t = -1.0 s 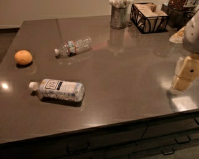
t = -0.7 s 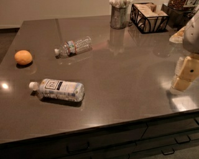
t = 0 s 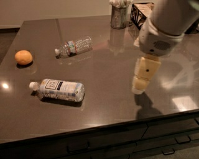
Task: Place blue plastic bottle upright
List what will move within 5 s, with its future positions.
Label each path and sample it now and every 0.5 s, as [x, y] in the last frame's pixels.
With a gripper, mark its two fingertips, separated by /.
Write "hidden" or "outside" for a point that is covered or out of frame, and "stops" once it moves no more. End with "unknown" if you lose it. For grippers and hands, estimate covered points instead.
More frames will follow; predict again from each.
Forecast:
blue-labeled plastic bottle: [59, 90] [59, 90] [59, 90] [59, 90] [59, 90] [59, 90] [59, 90] [59, 88] [57, 82] [57, 70] [58, 58]
robot gripper: [137, 92]/[137, 79] [103, 92]/[103, 79] [82, 96]/[83, 81] [65, 102]/[68, 84] [56, 105]/[60, 85] [50, 106]/[56, 84] [45, 107]/[52, 84] [47, 98]/[51, 84] [48, 89]/[52, 75] [48, 76]/[51, 63] [49, 62]/[52, 49]

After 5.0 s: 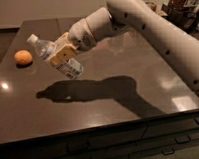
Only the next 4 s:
blue-labeled plastic bottle: [58, 58] [61, 53] [66, 52] [69, 55] [72, 57] [73, 59] [74, 61] stops
robot gripper: [49, 62]/[52, 49] [54, 56]/[57, 44] [57, 56]/[62, 43] [61, 58]/[65, 45] [64, 60]/[69, 47] [66, 61]/[70, 49] [67, 62]/[72, 50] [67, 65]/[74, 48] [68, 75]/[81, 42]

